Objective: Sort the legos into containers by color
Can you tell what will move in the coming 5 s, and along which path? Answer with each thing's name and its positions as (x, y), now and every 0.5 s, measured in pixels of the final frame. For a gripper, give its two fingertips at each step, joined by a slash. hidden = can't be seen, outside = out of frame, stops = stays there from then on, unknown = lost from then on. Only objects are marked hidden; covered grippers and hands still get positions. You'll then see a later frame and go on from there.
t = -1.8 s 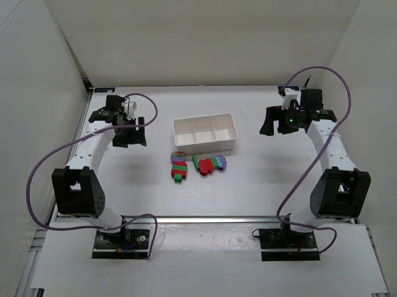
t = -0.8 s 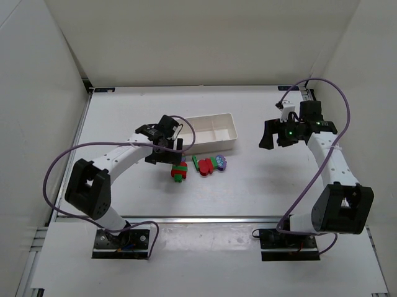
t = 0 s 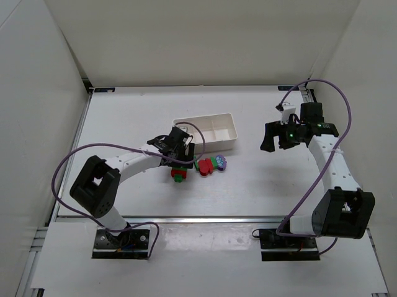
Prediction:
purple rounded lego with orange print: hidden hidden hidden hidden (191, 149) (195, 144) (197, 142) (198, 135) (210, 129) (221, 127) (222, 124)
thin green lego plate: hidden hidden hidden hidden (189, 151) (192, 147) (194, 144) (196, 136) (207, 129) (218, 128) (219, 125)
purple lego brick: hidden hidden hidden hidden (187, 154) (190, 148) (192, 145) (193, 138) (203, 130) (215, 129) (216, 126)
red rounded lego with green plate: (179, 166) (178, 166) (178, 166) hidden (183, 159) (186, 154) (188, 151) (187, 152) (176, 161) (153, 165) (149, 162)
red rectangular lego brick: (179, 173) (177, 173) (175, 176) (175, 174) (180, 166) hidden hidden hidden hidden (145, 170) (147, 168)
small green square lego: (178, 178) (176, 178) (173, 180) (169, 182) hidden hidden hidden hidden hidden (145, 174) (146, 172)
robot's left gripper: (170, 163)/(189, 165) (169, 166)/(188, 167) (171, 169)/(186, 171) (170, 164)/(183, 173) (177, 157)/(188, 169) (179, 150)/(190, 162) (182, 145)/(192, 158) (182, 145)/(193, 157) (168, 160)/(180, 172) (150, 163)/(164, 166) (141, 160)/(158, 158)
robot's right gripper: (262, 147)/(278, 143) (262, 151)/(278, 147) (262, 155)/(278, 151) (253, 142)/(267, 142) (204, 126)/(214, 126) (197, 138)/(202, 139) (192, 140)/(195, 140) (194, 138)/(196, 138) (212, 128)/(214, 128) (220, 130)/(222, 129) (223, 128)/(225, 127)

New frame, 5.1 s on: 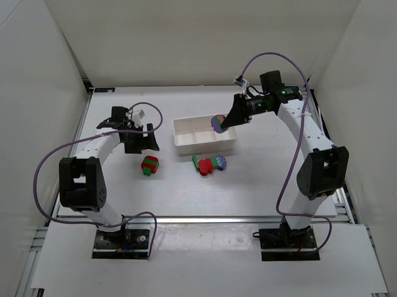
purple rounded lego with orange print: (221, 123) (204, 112) (195, 111) (194, 110) (214, 102) (233, 108) (205, 127) (205, 133) stops
thin green lego plate: (218, 124) (201, 113) (193, 112) (191, 111) (187, 120) (191, 118) (174, 112) (166, 111) (178, 115) (187, 122) (192, 121)
purple lego brick: (215, 124) (198, 114) (190, 114) (189, 113) (185, 122) (188, 121) (172, 114) (164, 113) (176, 118) (185, 124) (190, 123)
robot's left gripper: (142, 152)/(158, 149) (165, 112)/(173, 110) (186, 111)/(188, 110) (188, 116)/(189, 115) (185, 124)/(186, 123) (186, 120)/(190, 121) (165, 113)/(171, 112) (159, 113)/(164, 112) (175, 119)/(177, 119) (184, 124)/(185, 124) (189, 123)/(189, 123)
robot's right gripper: (221, 126)/(222, 125) (204, 114)/(204, 115) (194, 114)/(194, 115) (193, 113)/(192, 114) (213, 106)/(213, 107) (231, 112)/(233, 112) (203, 130)/(208, 130) (199, 127)/(211, 127) (201, 114)/(204, 113) (197, 117)/(196, 116) (194, 120)/(193, 120)

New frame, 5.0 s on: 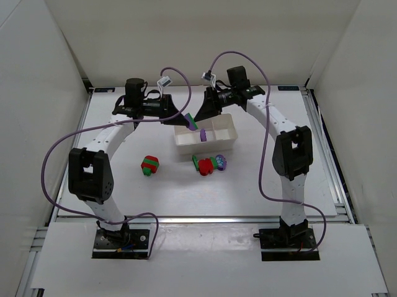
thin green lego plate: (192, 121) (193, 122) (193, 122) (193, 123) (193, 123) (193, 123) (201, 115) (185, 118) (185, 132) (185, 142) (185, 142)
purple lego brick: (190, 123) (190, 124) (190, 124) (190, 125) (190, 124) (190, 124) (184, 134) (157, 122) (149, 120) (159, 120) (203, 118)
robot's left gripper: (189, 123)/(189, 123) (190, 123)/(190, 124) (190, 124)/(190, 125) (190, 125)/(190, 126) (190, 124)/(190, 125) (190, 124)/(190, 125) (187, 138)/(187, 139) (153, 121)/(157, 122) (142, 121)/(148, 121) (156, 120)/(162, 120) (198, 118)/(203, 119)
robot's right gripper: (194, 120)/(193, 120) (191, 120)/(190, 120) (198, 118)/(197, 118) (196, 119)/(194, 119) (191, 122)/(190, 122) (191, 122)/(190, 122) (204, 113)/(203, 113) (183, 118)/(185, 118) (183, 133)/(187, 132) (183, 133)/(195, 129) (236, 116)/(252, 112)

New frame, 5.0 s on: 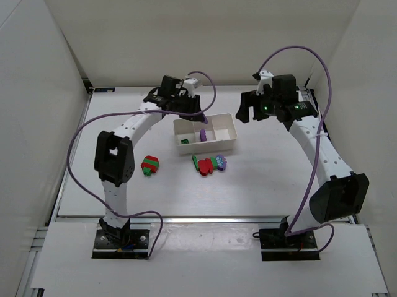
purple lego brick: (203, 118) (201, 129) (207, 135) stops
red rounded lego with green plate: (151, 161) (151, 161) (151, 161) (151, 161) (151, 161) (151, 161) (151, 161) (149, 161) (143, 130) (144, 113) (146, 100)
red rectangular lego brick: (148, 168) (148, 168) (148, 168) (148, 168) (148, 168) (148, 168) (148, 168) (147, 167) (143, 135) (147, 115) (151, 102)
small green square lego: (147, 171) (147, 171) (147, 171) (147, 171) (147, 171) (147, 171) (147, 171) (146, 171) (144, 139) (150, 118) (155, 104)
robot's left gripper: (198, 118)/(203, 119) (197, 128)/(204, 131) (186, 118)/(198, 125) (144, 152)/(162, 159) (143, 166)/(162, 170) (139, 161)/(157, 167) (143, 162)/(160, 168) (143, 164)/(156, 169) (138, 140)/(152, 139) (140, 118)/(149, 106) (149, 107)/(155, 93)
robot's right gripper: (236, 116)/(252, 112) (248, 123)/(264, 120) (241, 126)/(256, 122) (232, 126)/(245, 123) (231, 124)/(245, 120) (232, 125)/(245, 120) (231, 126)/(245, 122) (232, 124)/(245, 120) (223, 124)/(236, 119) (198, 106)/(210, 103) (160, 110)/(170, 108)

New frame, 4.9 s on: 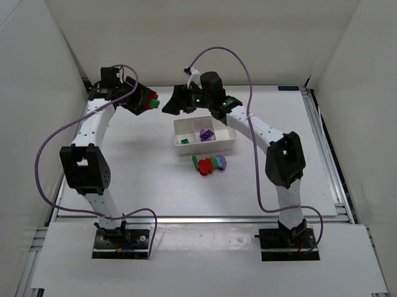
red rounded lego with green plate: (146, 100) (145, 101) (147, 104) (149, 104) (150, 105) (151, 106) (141, 101) (144, 107) (145, 110) stops
red rectangular lego brick: (151, 101) (150, 103) (152, 106) (154, 105) (156, 106) (157, 109) (146, 104) (148, 111) (148, 114) (152, 117) (149, 118)
small green square lego: (156, 103) (154, 105) (157, 108) (158, 108) (160, 109) hidden (174, 117) (214, 121) (216, 123) (191, 132) (185, 140)
robot's left gripper: (149, 107)/(155, 93) (149, 109)/(153, 94) (153, 111)/(157, 97) (155, 110)/(159, 96) (158, 111)/(163, 98) (156, 112)/(162, 100) (143, 107)/(149, 94) (142, 114)/(151, 104) (143, 115)/(153, 106) (147, 118)/(157, 110) (145, 118)/(154, 110)
robot's right gripper: (163, 109)/(174, 107) (156, 109)/(167, 107) (154, 107)/(164, 105) (155, 110)/(163, 108) (155, 109)/(162, 108) (158, 111)/(163, 110) (170, 115)/(174, 114) (213, 116)/(217, 114) (212, 121)/(216, 119) (187, 132)/(189, 129) (182, 139)/(184, 136)

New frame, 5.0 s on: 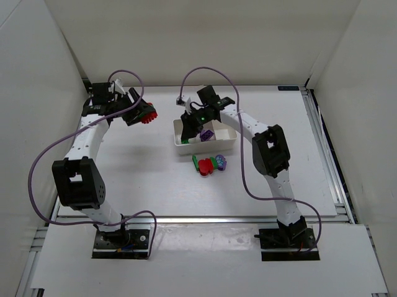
purple rounded lego with orange print: (203, 135) (203, 135) (203, 135) (203, 135) (203, 135) (203, 135) (203, 135) (203, 135) (203, 135) (203, 135) (212, 137)
red rounded lego with green plate: (146, 112) (152, 113) (162, 125) (169, 133) (172, 130) (174, 127) (176, 127) (177, 127) (178, 126) (177, 121) (190, 115)
red rectangular lego brick: (149, 118) (153, 120) (160, 133) hidden hidden hidden hidden hidden hidden (166, 161) (139, 178)
robot's left gripper: (145, 118)/(154, 110) (148, 118)/(157, 112) (158, 128)/(166, 136) (165, 131)/(172, 145) (163, 124)/(172, 137) (166, 123)/(175, 136) (167, 122)/(177, 135) (168, 121)/(178, 134) (169, 121)/(178, 134) (166, 124)/(181, 137) (155, 128)/(172, 137)
robot's right gripper: (182, 139)/(184, 136) (181, 141)/(186, 134) (207, 96)/(213, 94) (182, 117)/(188, 119) (180, 121)/(185, 123) (175, 124)/(183, 124) (173, 123)/(181, 123) (172, 124)/(177, 124) (172, 127)/(175, 127) (177, 121)/(179, 122) (191, 115)/(193, 117)

